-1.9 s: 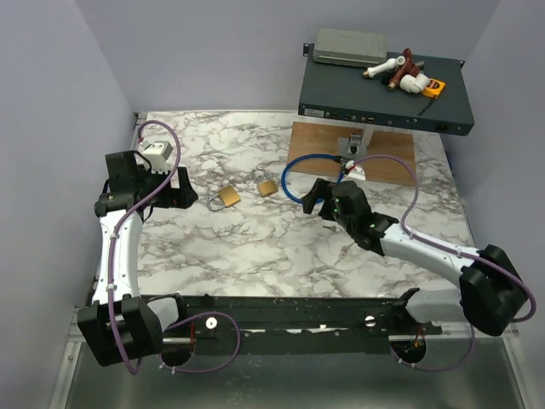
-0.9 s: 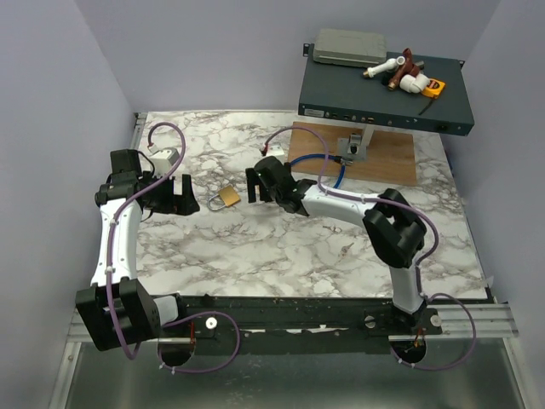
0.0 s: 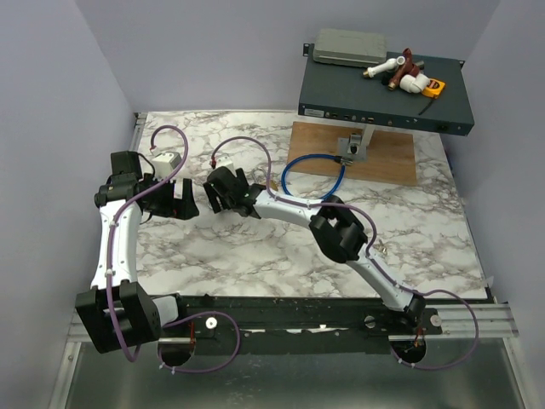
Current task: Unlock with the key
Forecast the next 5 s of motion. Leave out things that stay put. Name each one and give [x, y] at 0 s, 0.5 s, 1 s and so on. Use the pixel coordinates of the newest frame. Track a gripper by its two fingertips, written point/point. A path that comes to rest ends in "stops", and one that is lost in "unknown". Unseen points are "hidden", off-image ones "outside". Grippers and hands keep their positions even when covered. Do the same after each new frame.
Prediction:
large brass padlock: hidden [243, 208] [261, 227] stops
robot's left gripper: [172, 207]/[198, 212] [172, 206]/[198, 211] [176, 208]/[201, 214] [184, 212]/[208, 220] [196, 213]/[218, 226] [197, 214]/[219, 227] [199, 215]/[221, 229] [198, 216]/[220, 230] [197, 217]/[219, 233] stops
robot's right gripper: [217, 202]/[238, 193] [240, 211]/[253, 206] [259, 227]/[276, 224] [272, 210]/[297, 209] [325, 212]/[349, 217] [327, 229]/[342, 231] [328, 231]/[336, 232] [328, 220]/[341, 222] [325, 221]/[334, 221] [326, 228]/[330, 229] [326, 235]/[327, 236]

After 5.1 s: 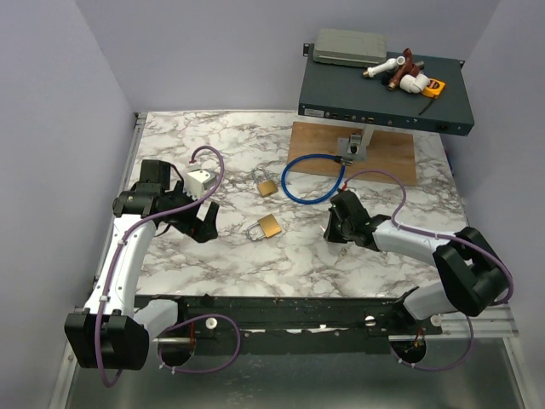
small silver key: [324, 231] [323, 230] [302, 217] [266, 211] [235, 220] [231, 217] [234, 214] [237, 216] [235, 220] [230, 229] [228, 232]
robot's left gripper: [195, 218]/[217, 235] [195, 218]/[217, 235] [205, 216]/[225, 237] [221, 209]/[238, 244] [231, 202]/[247, 237] [238, 215]/[241, 221] [235, 212]/[236, 213] [237, 213]/[238, 214] [234, 215]/[235, 216] [232, 238]/[232, 239] [235, 242]/[235, 242]
robot's right gripper: [325, 235]/[326, 236] [323, 228]/[323, 228] [302, 214]/[302, 214] [266, 204]/[266, 204] [231, 212]/[231, 212] [226, 212]/[226, 212] [235, 211]/[235, 211] [237, 209]/[237, 209] [245, 207]/[255, 205] [241, 205]/[250, 206] [241, 222]/[246, 223]

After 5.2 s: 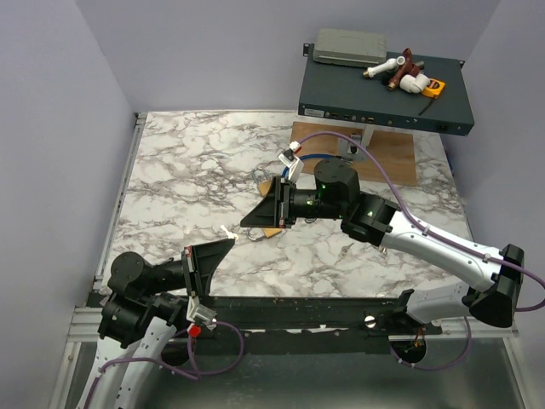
small silver key: [228, 232] [229, 230] [230, 229] [229, 228] [228, 227] [227, 227] [226, 225] [229, 224] [248, 222] [271, 223] [294, 224]
robot's left gripper: [235, 242]/[235, 242] [235, 239]/[235, 239] [236, 237]/[236, 237] [236, 236]/[236, 236] [236, 236]/[236, 236] [235, 235]/[235, 235] [234, 233]/[234, 233] [234, 232]/[235, 233] [223, 211]/[230, 229] [238, 207]/[242, 240] [255, 223]/[264, 245]
robot's right gripper: [241, 223]/[245, 224] [239, 226]/[240, 226] [234, 226]/[235, 226] [237, 225]/[239, 225] [239, 225]/[241, 225] [237, 228]/[238, 228] [234, 231]/[234, 231] [234, 229]/[234, 229] [255, 227]/[255, 227] [293, 228]/[293, 228] [310, 227]/[310, 227]

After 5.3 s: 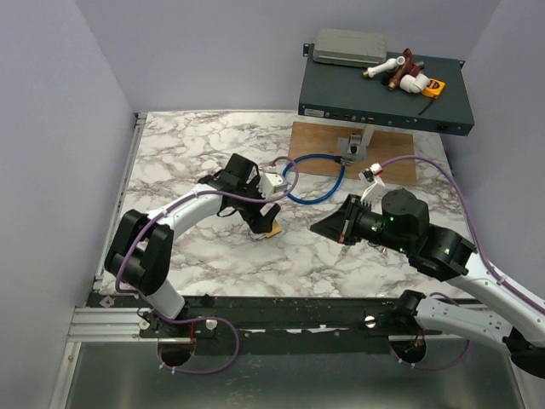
large brass padlock: [265, 228] [265, 228] [265, 228] [265, 228] [274, 226] [300, 251] stops
small silver key: [309, 225] [315, 222] [322, 223] [324, 221] [324, 220] [331, 219] [336, 218] [340, 214] [346, 210] stops
robot's left gripper: [259, 211]/[271, 231] [261, 216]/[275, 226] [263, 223]/[266, 225] [263, 234]/[264, 235] [275, 233]/[276, 234] [298, 259]/[301, 263] [289, 253]/[299, 269] [293, 241]/[305, 263] [293, 239]/[299, 264] [296, 237]/[302, 263] [301, 241]/[304, 260]
robot's right gripper: [312, 226]/[312, 226] [318, 222]/[318, 222] [324, 224]/[324, 224] [327, 223]/[327, 223] [327, 222]/[327, 222] [334, 222]/[334, 222] [338, 220]/[338, 220] [345, 217]/[345, 217] [350, 212]/[350, 212] stops

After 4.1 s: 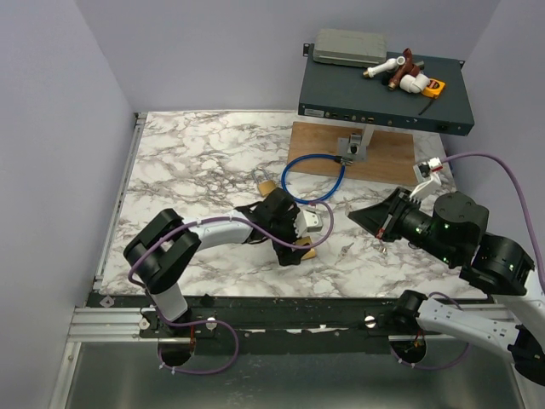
large brass padlock: [301, 251] [301, 251] [301, 251] [301, 251] [269, 247] [248, 260] [244, 277] [246, 277] stops
small silver key: [347, 210] [348, 210] [349, 208] [350, 204] [332, 202] [312, 211] [300, 222] hidden hidden hidden hidden
robot's left gripper: [294, 237]/[300, 263] [297, 238]/[303, 264] [301, 242]/[304, 259] [300, 243]/[303, 262] [266, 217]/[265, 241] [257, 247]/[249, 273] [250, 271]/[241, 294] [252, 272]/[243, 295] [266, 249]/[258, 279] [264, 242]/[259, 262] [267, 255]/[261, 268]
robot's right gripper: [350, 212]/[350, 212] [350, 212]/[350, 212] [352, 212]/[352, 212] [353, 209]/[353, 209] [341, 202]/[341, 202] [308, 218]/[308, 218] [308, 229]/[308, 229] [311, 231]/[311, 231] [314, 226]/[314, 226] [325, 221]/[325, 221] [311, 234]/[311, 234]

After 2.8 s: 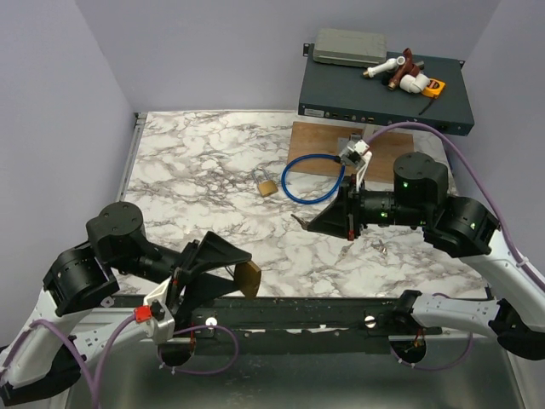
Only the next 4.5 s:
large brass padlock: [244, 277] [245, 277] [246, 276] [248, 276] [249, 276] [250, 275] [252, 275] stops
robot's left gripper: [251, 261]/[242, 286] [250, 272]/[242, 296] [264, 255]/[254, 285] [260, 240]/[258, 265] [267, 248]/[262, 262] [260, 270]/[252, 283] [261, 272]/[252, 284] [264, 271]/[256, 281] stops
robot's right gripper: [308, 225]/[308, 225] [310, 230]/[310, 230] [313, 227]/[313, 227] [322, 222]/[322, 222] [323, 225]/[323, 225] [299, 248]/[299, 248] [298, 257]/[298, 257] [299, 269]/[299, 269] [298, 272]/[298, 272] [294, 272]/[294, 272]

